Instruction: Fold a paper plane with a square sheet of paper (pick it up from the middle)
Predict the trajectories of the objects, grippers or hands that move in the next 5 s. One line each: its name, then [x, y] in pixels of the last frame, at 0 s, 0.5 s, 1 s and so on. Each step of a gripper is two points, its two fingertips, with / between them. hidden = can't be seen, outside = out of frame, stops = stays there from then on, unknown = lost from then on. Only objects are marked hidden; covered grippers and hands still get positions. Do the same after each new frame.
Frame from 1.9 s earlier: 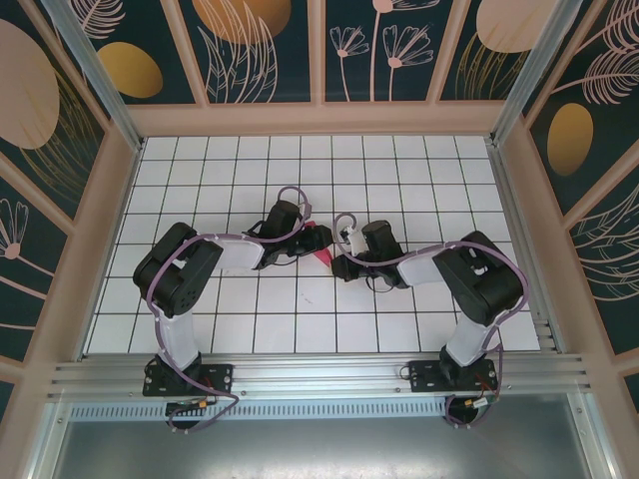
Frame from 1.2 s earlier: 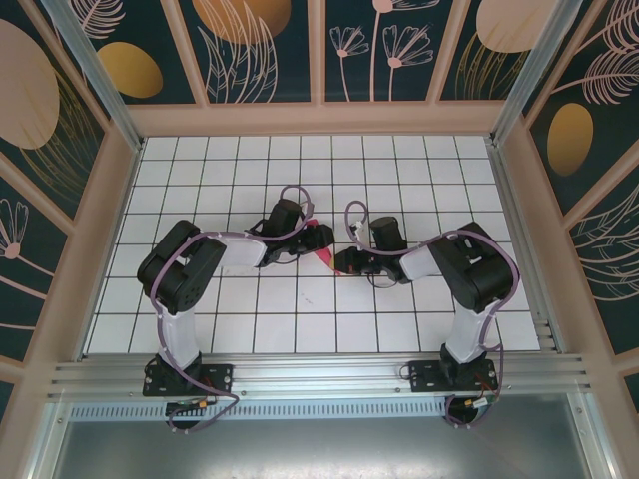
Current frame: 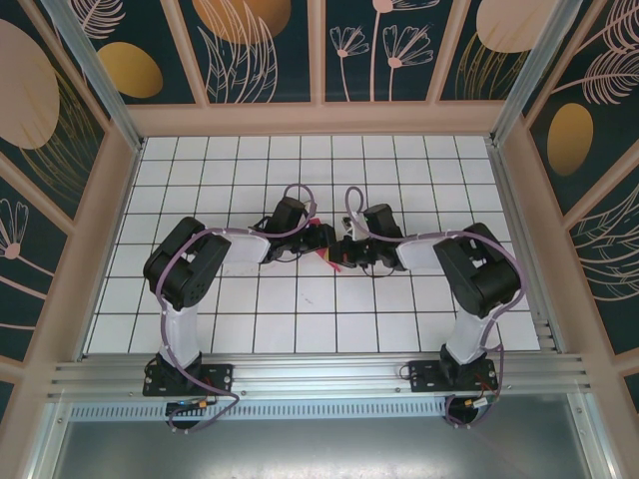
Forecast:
robot's right gripper: [326, 257]/[326, 258] [329, 262]/[329, 262] [330, 262]/[331, 262] [331, 262]/[331, 262] [333, 268]/[333, 268] [335, 271]/[335, 271] [338, 276]/[338, 276] [339, 278]/[339, 278] [338, 273]/[338, 273] [331, 267]/[332, 267] [329, 266]/[329, 266]

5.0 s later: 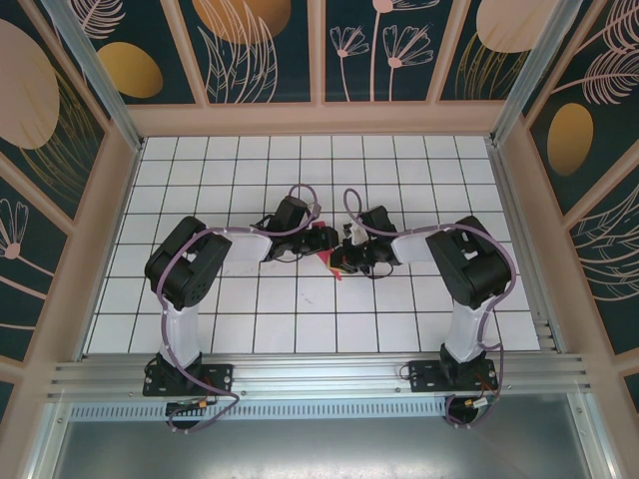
robot's left gripper: [326, 245]/[337, 241] [321, 222]/[335, 219] [316, 242]/[328, 238] [319, 248]/[331, 244] [320, 248]/[331, 244] [320, 245]/[332, 241] stops
robot's right gripper: [329, 266]/[329, 266] [329, 266]/[329, 266] [329, 266]/[329, 266] [329, 266]/[329, 266] [329, 266]/[329, 266] [329, 266]/[329, 267] [329, 268]/[329, 268] [330, 268]/[330, 268] [334, 256]/[334, 256] [331, 253]/[332, 253] [328, 254]/[328, 255]

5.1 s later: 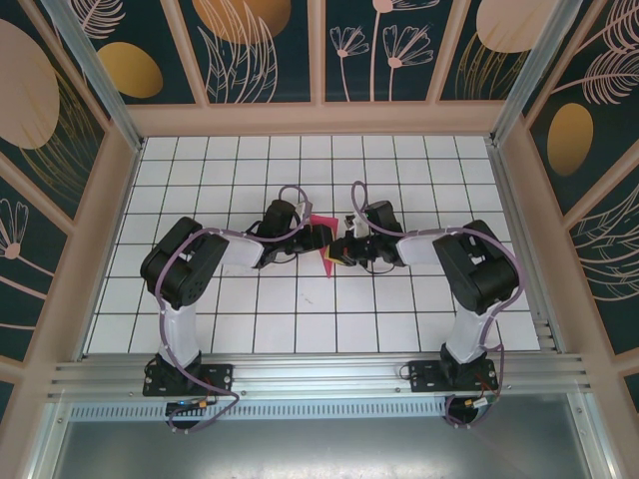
robot's left gripper: [322, 240]/[333, 237] [322, 240]/[333, 237] [326, 230]/[338, 227] [324, 232]/[336, 229] [322, 226]/[334, 224] [322, 226]/[333, 224] [319, 221]/[330, 219] [319, 218]/[330, 216] [315, 211]/[326, 208] [301, 203]/[312, 200] [295, 227]/[306, 222]
robot's right gripper: [326, 256]/[326, 256] [329, 259]/[329, 260] [330, 261]/[330, 261] [331, 262]/[331, 262] [331, 262]/[331, 262] [331, 262]/[331, 262] [331, 262]/[331, 262] [331, 262]/[331, 262] [331, 262]/[331, 262] [333, 268]/[333, 268] [339, 247]/[341, 247]

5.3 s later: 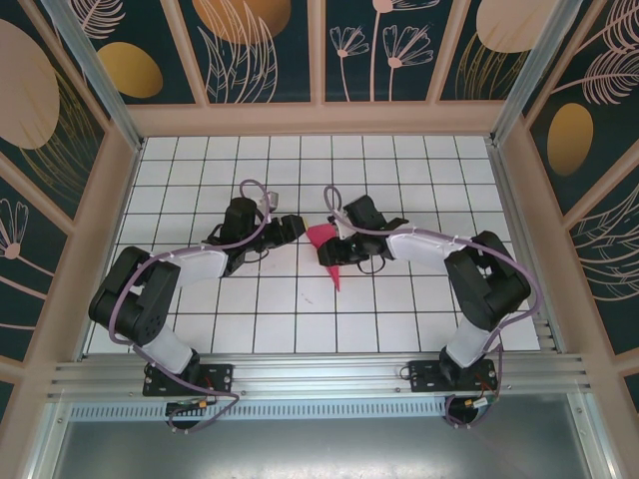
red folded paper: [326, 249] [324, 251] [326, 256] [319, 264] [322, 266] [323, 265] [323, 264] stops
robot's left gripper: [296, 230]/[306, 225] [295, 228]/[306, 223] [296, 228]/[307, 224] [310, 241]/[319, 236] [314, 249]/[322, 244] [316, 257]/[324, 252] [315, 255]/[324, 250] [316, 254]/[324, 249] [317, 251]/[326, 246] stops
robot's right gripper: [321, 259]/[332, 258] [314, 261]/[325, 258] [323, 266]/[324, 266] [316, 269]/[317, 269] [320, 274]/[321, 274] [321, 273]/[322, 273] [329, 259]/[338, 260] [326, 267]/[338, 266] [334, 267]/[337, 267] [332, 266]/[338, 266] [332, 258]/[341, 259]

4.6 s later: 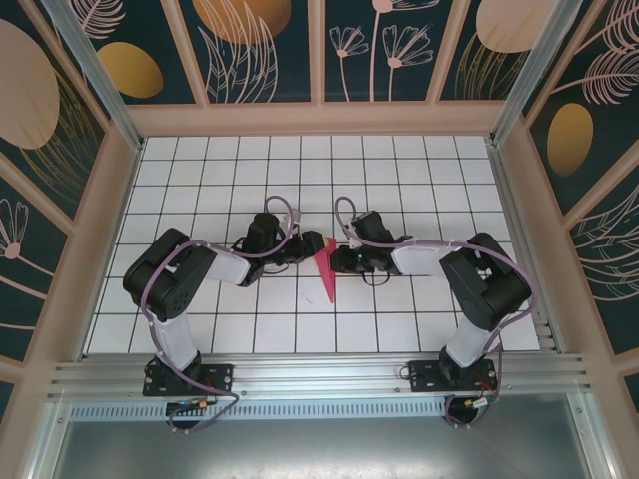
robot's left gripper: [319, 248]/[328, 243] [318, 249]/[327, 244] [305, 247]/[320, 242] [303, 264]/[315, 261] [305, 268]/[308, 267] [305, 268]/[309, 267] [305, 268]/[309, 267] [305, 268]/[308, 267] [302, 269]/[307, 267] [290, 258]/[299, 254] [275, 253]/[285, 248]
robot's right gripper: [332, 264]/[339, 265] [332, 258]/[341, 259] [339, 254]/[348, 257] [336, 253]/[345, 256] [320, 261]/[330, 262] [319, 257]/[331, 257] [316, 265]/[328, 265] [315, 273]/[326, 272] [315, 274]/[323, 273] [321, 263]/[322, 263] [322, 260]/[330, 258]

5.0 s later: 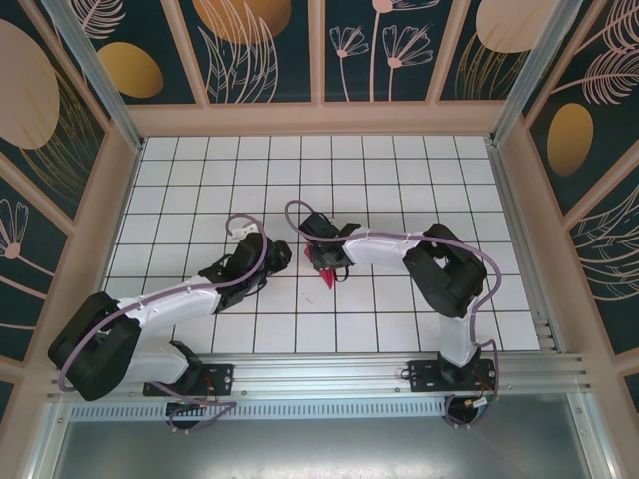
red folded paper: [321, 255] [323, 255] [319, 254] [342, 236] [359, 224] [374, 217] [382, 212] [382, 212] [381, 212] [378, 212] [375, 212]
robot's left gripper: [275, 253]/[285, 248] [277, 256]/[286, 251] [277, 257]/[287, 253] [279, 257]/[289, 253] [279, 257]/[289, 253] [281, 254]/[291, 250] [282, 255]/[291, 250] [282, 250]/[293, 246] [261, 235]/[275, 230] stops
robot's right gripper: [322, 259]/[330, 258] [322, 260]/[329, 259] [320, 259]/[328, 259] [329, 246]/[333, 245] [357, 227]/[361, 227] [380, 221]/[383, 221] [378, 220]/[386, 219] [381, 195]/[395, 195] [430, 174]/[454, 179] [388, 212]/[404, 217] [378, 219]/[384, 220]

